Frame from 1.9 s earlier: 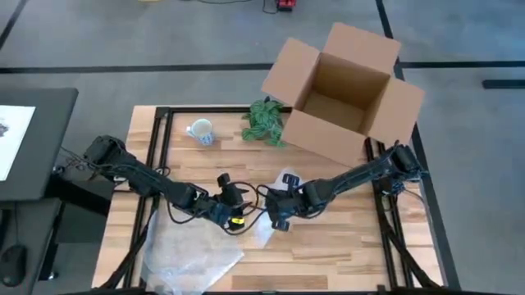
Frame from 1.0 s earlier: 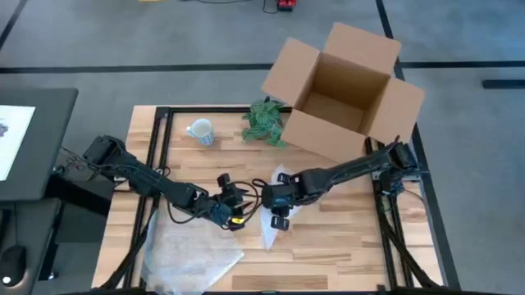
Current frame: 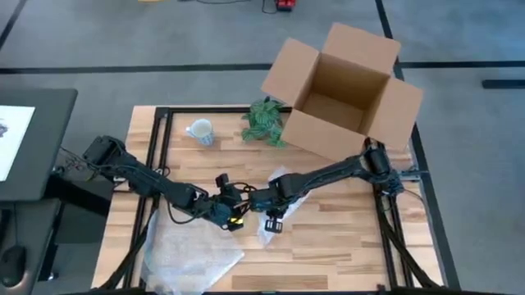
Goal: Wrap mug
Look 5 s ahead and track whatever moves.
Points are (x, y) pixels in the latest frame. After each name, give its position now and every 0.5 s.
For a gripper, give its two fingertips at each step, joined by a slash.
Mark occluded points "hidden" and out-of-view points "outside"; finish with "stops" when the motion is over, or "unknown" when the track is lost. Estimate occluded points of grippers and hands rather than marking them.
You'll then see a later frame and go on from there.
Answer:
bubble wrap sheet: (279, 205) (278, 205) (277, 205) (275, 204) (274, 203) (273, 204) (273, 205) (272, 206) (271, 206) stops
left gripper: (254, 202)/(255, 206) (254, 202)/(255, 206) (253, 203)/(254, 207) (250, 204)/(251, 208) (247, 205)/(247, 208) (242, 207)/(243, 213) (253, 212)/(252, 223) (260, 210)/(259, 222) (264, 202)/(263, 213) (253, 207)/(254, 213) (238, 211)/(239, 214)
right gripper: (269, 207)/(269, 211) (269, 203)/(269, 210) (266, 207)/(266, 211) (265, 207)/(265, 210) (264, 206)/(264, 209) (262, 205)/(262, 209) (265, 200)/(265, 209) (268, 196)/(267, 208) (271, 195)/(269, 206) (265, 199)/(264, 210) (262, 202)/(261, 213)

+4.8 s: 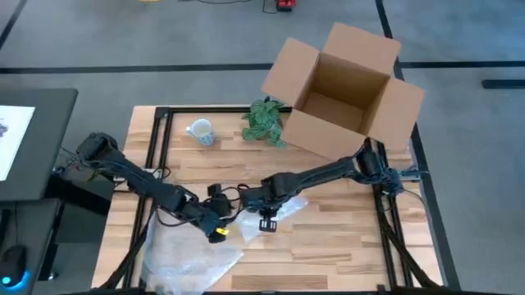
left gripper: (240, 211)/(240, 213) (236, 213)/(237, 215) (232, 215)/(233, 217) (229, 217)/(229, 220) (238, 207)/(240, 213) (247, 197)/(251, 207) (243, 193)/(247, 203) (231, 195)/(234, 200) (223, 198)/(228, 206) (217, 201)/(223, 213) (229, 209)/(233, 220)
right gripper: (262, 202)/(262, 213) (261, 202)/(261, 213) (260, 202)/(259, 212) (258, 202)/(258, 211) (266, 203)/(266, 212) (273, 203)/(274, 213) (269, 203)/(270, 213) (259, 202)/(259, 210) (260, 197)/(259, 206) (263, 190)/(262, 202) (259, 196)/(259, 206)

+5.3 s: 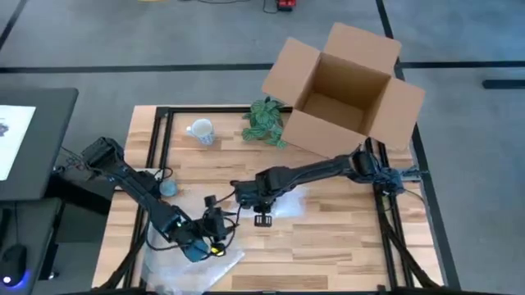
left gripper: (237, 214)/(239, 225) (246, 204)/(248, 216) (250, 200)/(252, 209) (247, 200)/(249, 209) (243, 199)/(247, 210) (243, 200)/(245, 211) (237, 202)/(240, 212) (226, 205)/(230, 215) stops

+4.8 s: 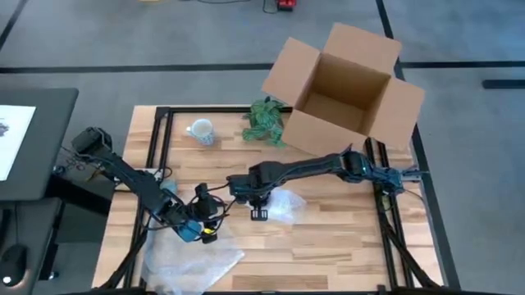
left gripper: (226, 205)/(230, 215) (226, 205)/(230, 215) (226, 205)/(230, 215) (226, 205)/(230, 215) (226, 205)/(230, 215) (226, 205)/(230, 215) (226, 204)/(230, 215) (227, 203)/(230, 213) (232, 201)/(234, 211) (236, 196)/(237, 205) (242, 196)/(242, 206)
right gripper: (253, 196)/(253, 202) (257, 186)/(257, 197) (256, 191)/(256, 200) (257, 193)/(257, 200) (256, 196)/(256, 205) (257, 195)/(255, 203) (267, 199)/(266, 210) (291, 211)/(290, 221) (305, 227)/(303, 236) (298, 220)/(295, 228) (290, 213)/(287, 221)

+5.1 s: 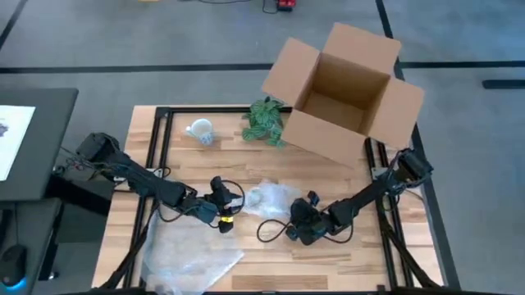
left gripper: (243, 197)/(243, 206) (244, 200)/(246, 211) (254, 204)/(255, 215) (265, 208)/(264, 219) (276, 212)/(272, 223) (272, 208)/(269, 218) (269, 204)/(266, 212) (266, 201)/(264, 208) (264, 203)/(262, 209) (263, 204)/(261, 211) (256, 206)/(255, 212)
right gripper: (289, 211)/(285, 220) (276, 208)/(273, 218) (277, 209)/(273, 218) (277, 209)/(274, 219) (277, 210)/(274, 219) (277, 210)/(274, 219) (277, 210)/(273, 219) (276, 210)/(272, 219) (269, 208)/(267, 216) (257, 202)/(256, 210) (255, 202)/(254, 209)

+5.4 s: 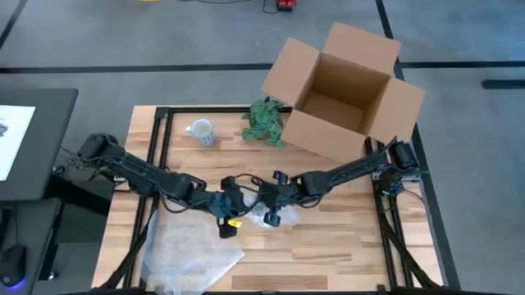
left gripper: (249, 207)/(249, 211) (246, 203)/(246, 206) (234, 200)/(235, 203) (226, 199)/(227, 203) (224, 200)/(225, 203) (223, 201)/(224, 203) (223, 201)/(224, 203) (223, 201)/(224, 203) (223, 201)/(224, 203) (222, 200)/(223, 203) (226, 197)/(227, 199)
right gripper: (256, 202)/(255, 208) (253, 203)/(252, 209) (246, 206)/(245, 211) (253, 202)/(252, 211) (252, 203)/(251, 212) (252, 205)/(252, 212) (255, 203)/(255, 212) (254, 206)/(254, 213) (272, 209)/(272, 217) (298, 220)/(300, 229) (296, 220)/(296, 229)

